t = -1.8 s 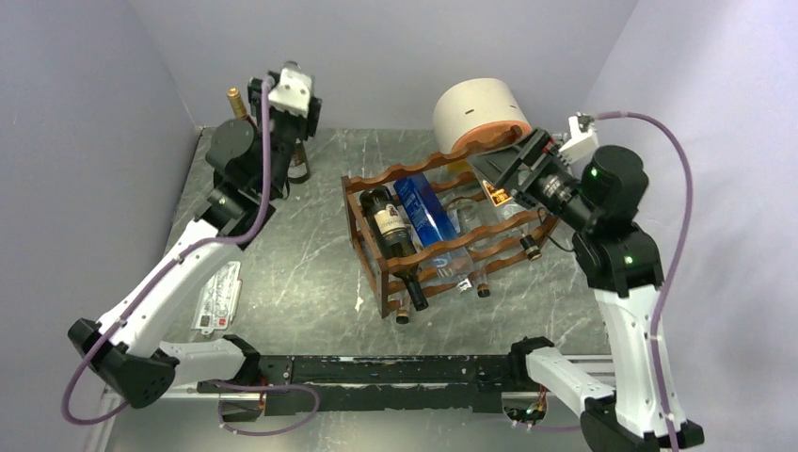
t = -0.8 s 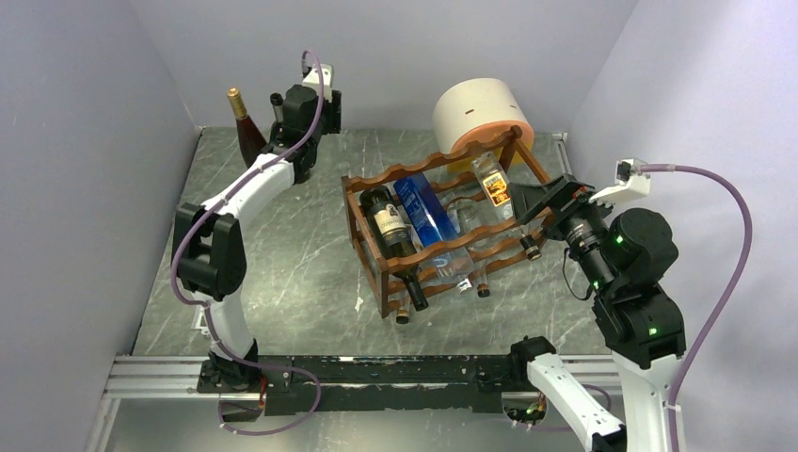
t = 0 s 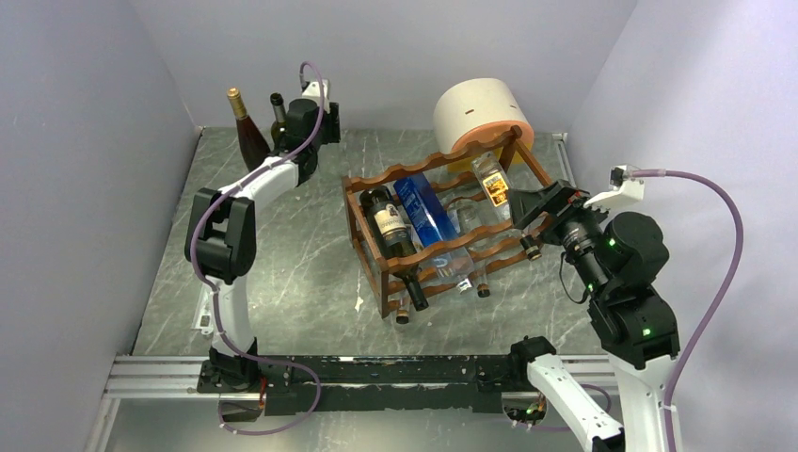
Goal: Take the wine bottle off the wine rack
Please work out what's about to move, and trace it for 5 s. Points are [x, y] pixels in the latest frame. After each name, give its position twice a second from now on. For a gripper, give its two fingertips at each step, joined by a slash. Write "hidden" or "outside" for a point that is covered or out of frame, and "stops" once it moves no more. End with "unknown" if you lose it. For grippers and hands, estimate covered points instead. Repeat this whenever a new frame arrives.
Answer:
blue square bottle: [434, 227] [434, 227] [434, 227] [434, 227] [434, 227] [434, 227] [434, 227] [434, 227] [435, 225] [440, 214] [442, 211]
dark wine bottle with cream label: [393, 237] [393, 237] [393, 237] [393, 237] [393, 237] [393, 237] [393, 237] [393, 237] [394, 234] [400, 221] [401, 216]
wooden wine rack: [451, 218] [451, 218] [451, 218] [451, 218] [451, 218] [451, 218] [451, 218] [451, 218] [453, 217] [461, 209] [463, 206]
robot's left gripper: [318, 121]/[339, 123] [319, 126]/[339, 128] [317, 128]/[340, 131] [302, 101]/[338, 107] [278, 129]/[318, 144] [271, 151]/[311, 166] [275, 152]/[313, 167] [309, 174]/[331, 181] [354, 215]/[364, 216] [365, 195]/[374, 195] [364, 164]/[371, 164]
robot's right gripper: [511, 189]/[546, 199] [510, 192]/[546, 202] [512, 194]/[547, 205] [512, 203]/[547, 216] [505, 222]/[541, 230] [483, 208]/[522, 207] [466, 220]/[499, 214] [460, 230]/[492, 222] [464, 231]/[496, 222] [470, 246]/[503, 239] [486, 242]/[523, 242]

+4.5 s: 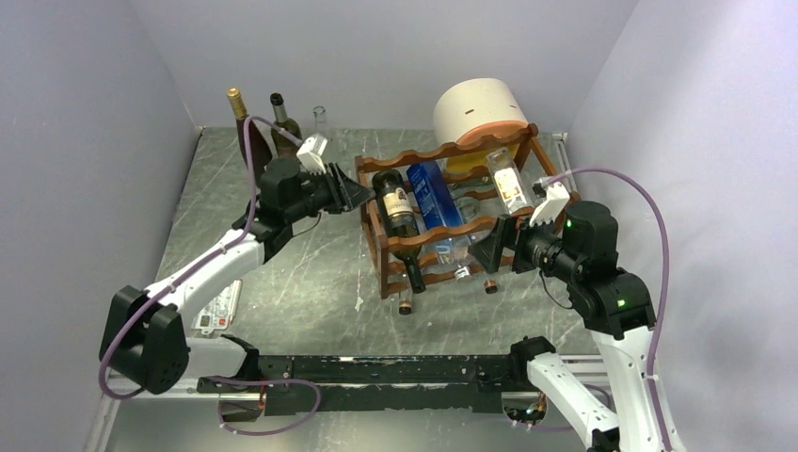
blue square bottle: [440, 214] [442, 211] [444, 209] [445, 207] [445, 207] [445, 207] [446, 208] [452, 227] [458, 243] [462, 251] [464, 253]
robot's left gripper: [366, 194]/[374, 194] [365, 163]/[371, 163] [349, 157]/[369, 159] [321, 220]/[340, 225] [324, 262]/[343, 254] [324, 262]/[342, 256] [365, 270]/[384, 278] [392, 267]/[412, 285] [437, 277]/[446, 323] [469, 266]/[455, 300] [483, 258]/[464, 284]
robot's right gripper: [470, 247]/[504, 240] [486, 242]/[523, 242] [481, 253]/[515, 257] [455, 268]/[481, 272] [444, 263]/[464, 267] [445, 262]/[459, 266] [449, 266]/[458, 268] [458, 283]/[467, 286] [471, 303]/[480, 306] [477, 308]/[486, 310] [479, 310]/[488, 312]

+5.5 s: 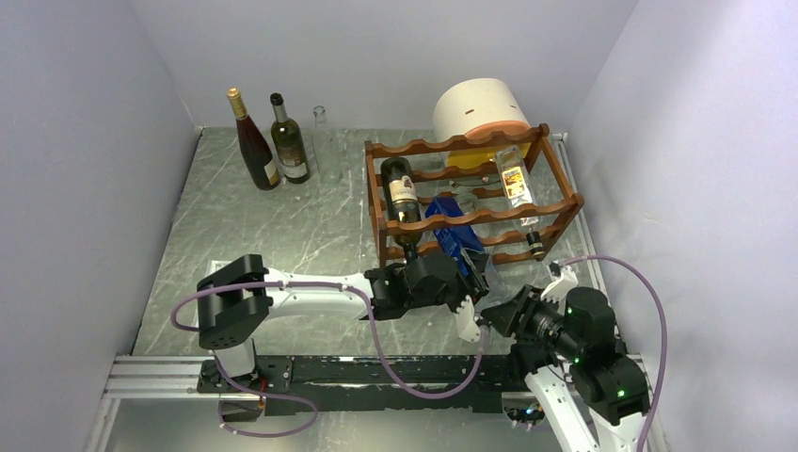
blue square bottle: [465, 256] [465, 262] [469, 296] [463, 320] [401, 303] [318, 258] [293, 215] [289, 186] [284, 172] stops
robot's left gripper: [489, 257]/[475, 274] [488, 266]/[476, 283] [493, 298]/[482, 315] [481, 306]/[479, 336] [399, 277]/[419, 300] [301, 235]/[329, 240] [266, 183]/[292, 181] [277, 158]/[301, 160] [270, 153]/[293, 154] [272, 152]/[295, 152] [260, 152]/[296, 149]
robot's right gripper: [485, 312]/[495, 313] [498, 297]/[531, 299] [520, 293]/[552, 295] [531, 291]/[559, 295] [514, 281]/[542, 285] [507, 276]/[536, 280] [505, 273]/[534, 277] [502, 275]/[530, 280] [501, 275]/[530, 281] [499, 275]/[527, 281] [481, 275]/[511, 280]

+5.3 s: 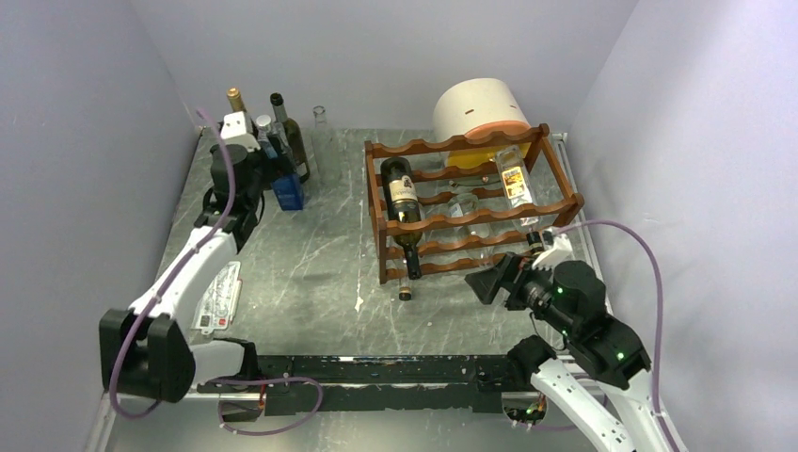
dark wine bottle with cream label: [404, 207] [404, 207] [404, 207] [404, 207] [404, 208] [405, 211] [405, 215] [404, 220] [404, 220] [405, 222] [406, 229]
robot's left gripper: [254, 157]/[290, 150] [262, 215]/[293, 205] [281, 239]/[309, 234] [283, 242]/[310, 237] [284, 242]/[311, 238] [285, 244]/[313, 239] [287, 243]/[314, 239] [336, 261]/[357, 277] [373, 256]/[391, 271] [379, 252]/[393, 259] [374, 241]/[389, 246]
robot's right gripper: [468, 275]/[498, 277] [439, 283]/[465, 283] [422, 280]/[443, 280] [403, 274]/[420, 273] [403, 267]/[416, 267] [407, 267]/[415, 268] [415, 277]/[423, 278] [413, 281]/[421, 282] [416, 282]/[424, 282] [412, 283]/[420, 284] [418, 292]/[426, 292]

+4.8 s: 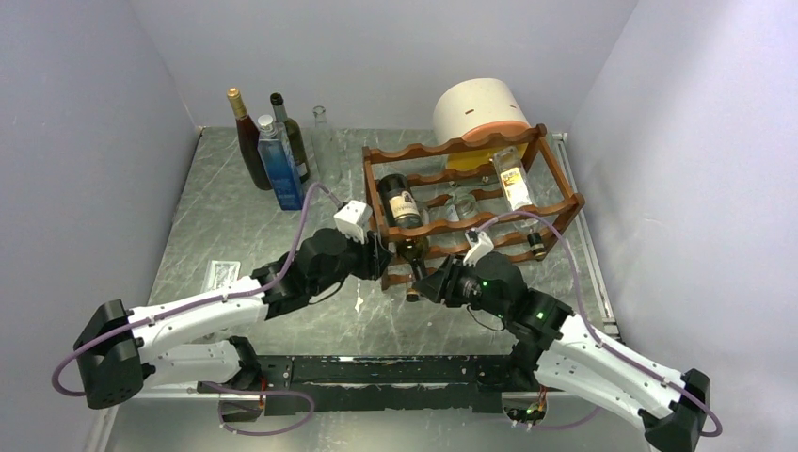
dark wine bottle with cream label: [405, 224] [408, 235] [415, 247] [420, 253] [420, 253] [420, 253] [420, 253] [420, 253] [420, 256] [420, 289] [425, 312]
robot's left gripper: [376, 247]/[392, 253] [373, 238]/[389, 243] [370, 238]/[388, 243] [358, 241]/[383, 248] [369, 267]/[389, 292] [419, 256]/[418, 303] [438, 252]/[423, 287] [442, 246]/[423, 271] [441, 251]/[425, 272] [445, 283]/[428, 301] [443, 300]/[435, 330]
robot's right gripper: [415, 285]/[423, 286] [423, 297]/[431, 298] [439, 308]/[447, 308] [448, 314]/[456, 314] [448, 313]/[456, 313] [450, 310]/[458, 310] [450, 310]/[458, 310] [449, 310]/[457, 310] [454, 303]/[474, 303] [439, 281]/[468, 281] [443, 274]/[470, 274]

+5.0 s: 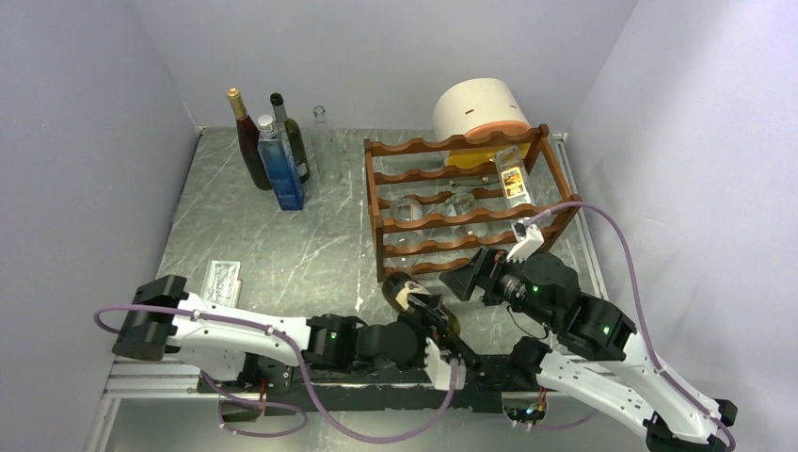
dark wine bottle with cream label: [425, 313] [379, 318] [325, 268] [320, 213] [324, 177] stops
robot's left gripper: [442, 299]/[438, 331] [386, 301]/[403, 334] [307, 245]/[338, 258] [295, 198]/[325, 204] [317, 160]/[345, 167] [314, 158]/[341, 164] [316, 159]/[342, 166] [314, 154]/[345, 162] [313, 142]/[345, 152] [305, 145]/[338, 161] [305, 174]/[335, 198]
robot's right gripper: [443, 273]/[470, 274] [440, 272]/[468, 273] [444, 272]/[472, 274] [445, 274]/[473, 278] [447, 275]/[475, 279] [451, 277]/[480, 281] [452, 277]/[481, 282] [452, 277]/[481, 282] [451, 279]/[479, 284] [443, 286]/[471, 290] [438, 279]/[470, 283]

